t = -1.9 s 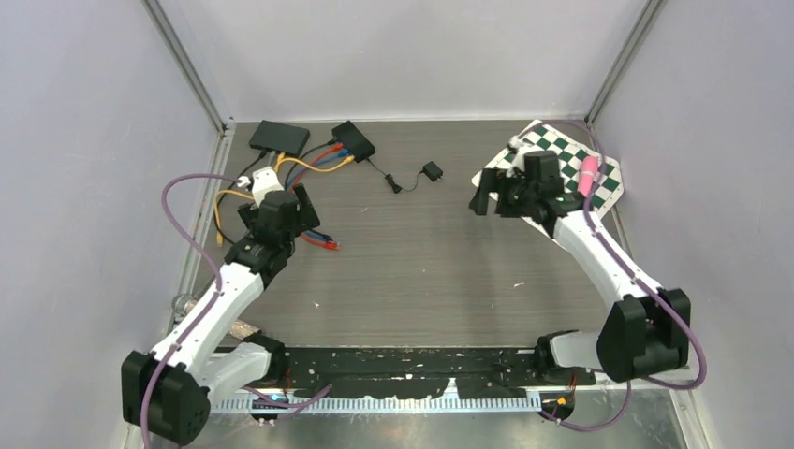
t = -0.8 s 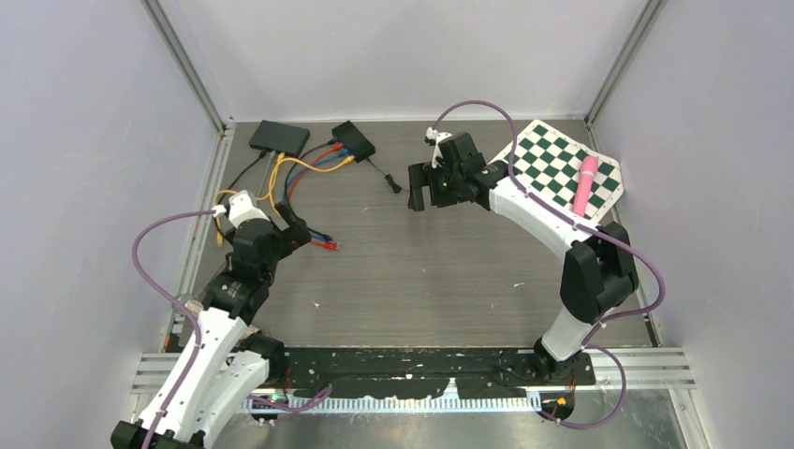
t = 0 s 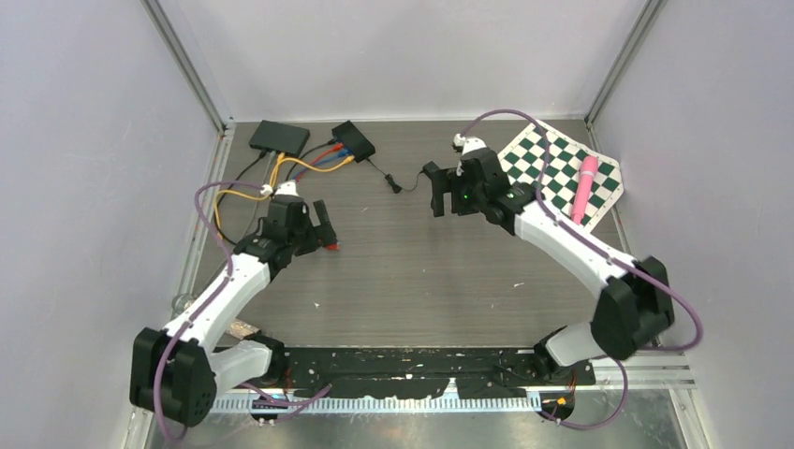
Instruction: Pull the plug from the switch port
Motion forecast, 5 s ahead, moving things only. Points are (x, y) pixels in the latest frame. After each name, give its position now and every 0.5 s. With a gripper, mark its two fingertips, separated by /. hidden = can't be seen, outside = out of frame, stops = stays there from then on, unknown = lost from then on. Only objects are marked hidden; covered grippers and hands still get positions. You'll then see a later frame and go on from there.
red ethernet cable: (290, 200) (290, 200) (290, 200) (290, 200) (290, 201) (303, 202) (310, 202) stops
blue ethernet cable: (289, 192) (289, 192) (289, 192) (289, 192) (289, 192) (308, 200) (315, 204) stops
black ethernet cable: (287, 190) (287, 190) (287, 190) (287, 190) (287, 190) (308, 193) (317, 195) stops
robot's left gripper: (300, 243)/(334, 233) (310, 224)/(344, 215) (304, 226)/(337, 218) (311, 240)/(338, 234) (327, 241)/(336, 239) (359, 249)/(365, 250) (333, 234)/(369, 240) (285, 206)/(318, 200) (294, 213)/(314, 209) (289, 218)/(308, 212) (292, 212)/(306, 207)
robot's right gripper: (433, 205)/(467, 200) (451, 193)/(485, 189) (463, 192)/(498, 191) (461, 194)/(495, 195) (464, 195)/(498, 197) (464, 200)/(496, 203) (461, 204)/(493, 207) stops

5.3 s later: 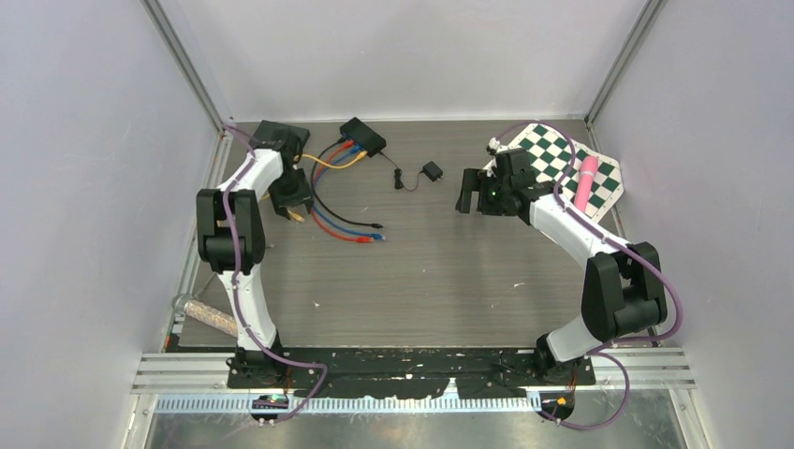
yellow ethernet cable: (299, 162) (299, 162) (299, 162) (299, 162) (299, 162) (299, 162) (299, 162) (300, 162) (299, 162) (297, 166) (317, 182)
robot's left gripper: (290, 217)/(307, 212) (288, 228)/(310, 220) (288, 223)/(321, 214) (304, 230)/(332, 213) (264, 223)/(291, 205) (263, 212)/(289, 205) (268, 219)/(292, 216) (263, 208)/(293, 205) (266, 210)/(292, 208) (280, 215)/(281, 215) (285, 219)/(286, 219)

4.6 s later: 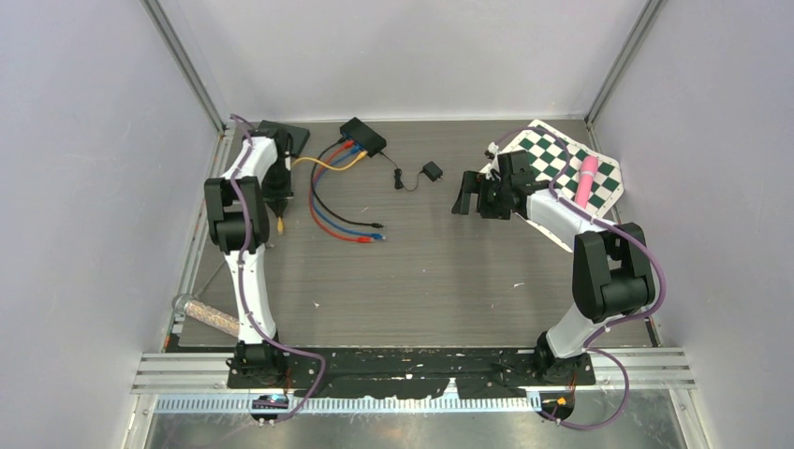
black network switch: (363, 136) (365, 136) (367, 136) (368, 143) (367, 145) (367, 145) (372, 159) (379, 178) (386, 197) (389, 202) (392, 206)
yellow ethernet cable: (296, 166) (320, 185) (344, 204) (352, 220) (334, 208) (328, 204) (332, 219) (338, 238) (344, 256) (346, 262) (347, 263)
red ethernet cable: (311, 202) (324, 207) (336, 212) (351, 223) (355, 227) (353, 230) (361, 248) (373, 271) (385, 295) (388, 302) (389, 306)
blue ethernet cable: (315, 205) (328, 208) (341, 212) (355, 221) (359, 224) (358, 226) (366, 245) (379, 269) (391, 293) (395, 300) (395, 304)
black ethernet cable: (318, 196) (328, 201) (338, 206) (352, 215) (355, 218) (354, 221) (362, 239) (374, 263) (386, 286) (390, 293) (391, 297)
black power adapter with cord: (428, 172) (428, 172) (428, 172) (428, 172) (428, 172) (428, 172) (435, 181) (445, 192) (455, 203) stops
robot's left gripper: (280, 215)/(281, 215) (292, 220)/(293, 220) (346, 261)/(347, 261) (364, 273)/(384, 273) (330, 261)/(365, 259) (299, 263)/(336, 256) (291, 238)/(329, 230) (315, 225)/(349, 219) (328, 181)/(356, 173) (345, 191)/(369, 182) (366, 213)/(386, 207)
robot's right gripper: (454, 211)/(482, 215) (453, 210)/(479, 214) (431, 222)/(454, 223) (407, 222)/(432, 217) (386, 215)/(409, 205) (381, 240)/(397, 227) (408, 293)/(409, 292) (410, 291)/(433, 274) (412, 193)/(437, 197) (402, 192)/(419, 197) (403, 207)/(418, 212)

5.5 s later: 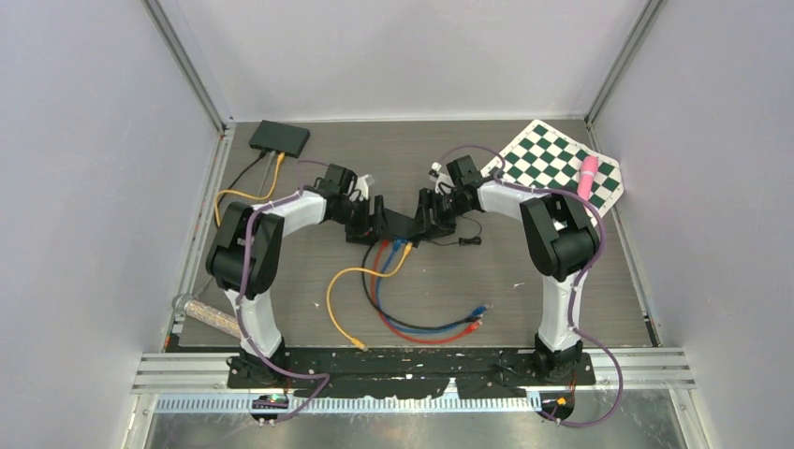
black network switch: (398, 227) (401, 233) (401, 233) (401, 233) (401, 233) (401, 233) (401, 233) (401, 234) (404, 237) (408, 240) (409, 242)
yellow ethernet cable: (341, 275) (342, 282) (342, 282) (342, 282) (342, 282) (342, 282) (342, 282) (344, 282) (353, 285) (362, 288) (367, 293)
red ethernet cable: (391, 322) (392, 330) (392, 330) (392, 330) (392, 330) (392, 330) (392, 330) (394, 331) (412, 336) (429, 341) (438, 344)
blue ethernet cable: (397, 321) (399, 329) (399, 329) (399, 329) (399, 329) (399, 329) (399, 329) (402, 329) (419, 335) (436, 340) (444, 342)
black ethernet cable: (388, 315) (390, 322) (390, 322) (390, 322) (390, 322) (390, 322) (390, 322) (392, 323) (408, 328) (424, 333) (432, 335)
black power adapter with cord: (460, 212) (462, 212) (462, 212) (462, 212) (463, 215) (474, 233) (485, 251) (493, 264) stops
robot's left gripper: (375, 243)/(394, 239) (352, 248)/(380, 246) (346, 218)/(375, 216) (338, 239)/(368, 237) (337, 236)/(368, 234) (337, 238)/(367, 236) (342, 229)/(372, 227) (360, 219)/(386, 218) (379, 238)/(402, 235) (383, 253)/(406, 248) (357, 249)/(387, 249)
robot's right gripper: (410, 235)/(424, 238) (424, 240)/(445, 241) (448, 216)/(474, 215) (446, 196)/(474, 190) (450, 207)/(472, 201) (471, 240)/(492, 238) (477, 250)/(507, 252) (427, 233)/(447, 238) (416, 239)/(433, 245) (418, 235)/(436, 241) (428, 235)/(448, 238)

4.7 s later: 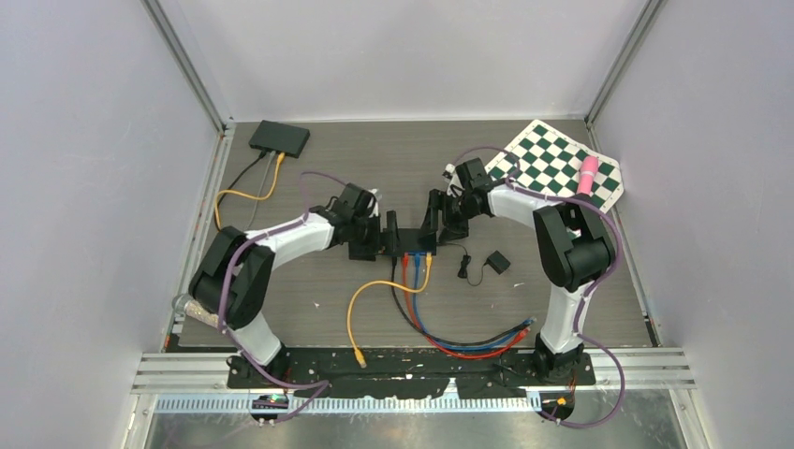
yellow ethernet cable: (366, 289) (368, 297) (370, 305) (404, 326) (396, 325) stops
robot's left gripper: (376, 257)/(403, 253) (345, 273)/(375, 274) (349, 294)/(374, 296) (383, 311)/(400, 317) (428, 302)/(445, 312) (382, 232)/(409, 247) (390, 189)/(413, 217) (399, 195)/(408, 231) (413, 213)/(411, 247) (416, 222)/(414, 253) (414, 225)/(412, 255)
robot's right gripper: (421, 235)/(439, 239) (431, 235)/(453, 237) (434, 237)/(455, 239) (435, 237)/(456, 239) (438, 237)/(460, 239) (439, 237)/(460, 240) (463, 216)/(487, 231) (461, 225)/(476, 248) (461, 220)/(475, 244) (457, 226)/(471, 251) (455, 231)/(466, 252)

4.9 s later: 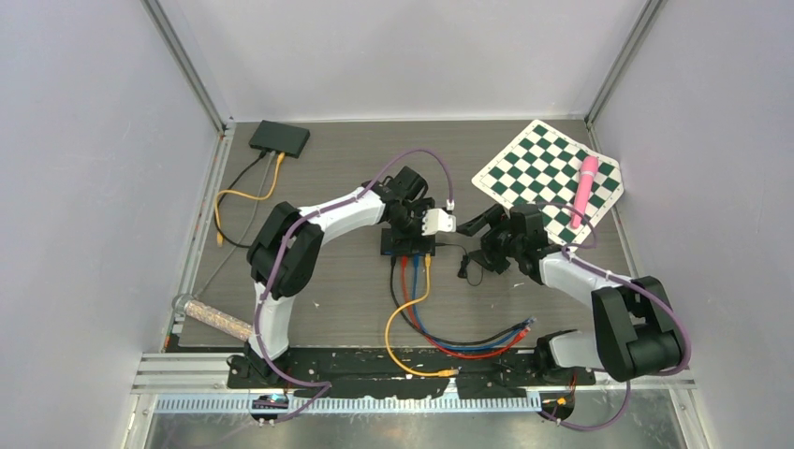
robot's right gripper: (456, 230)/(468, 253) (445, 241)/(450, 255) (436, 240)/(440, 251) (438, 236)/(441, 247) (436, 237)/(438, 244) stops

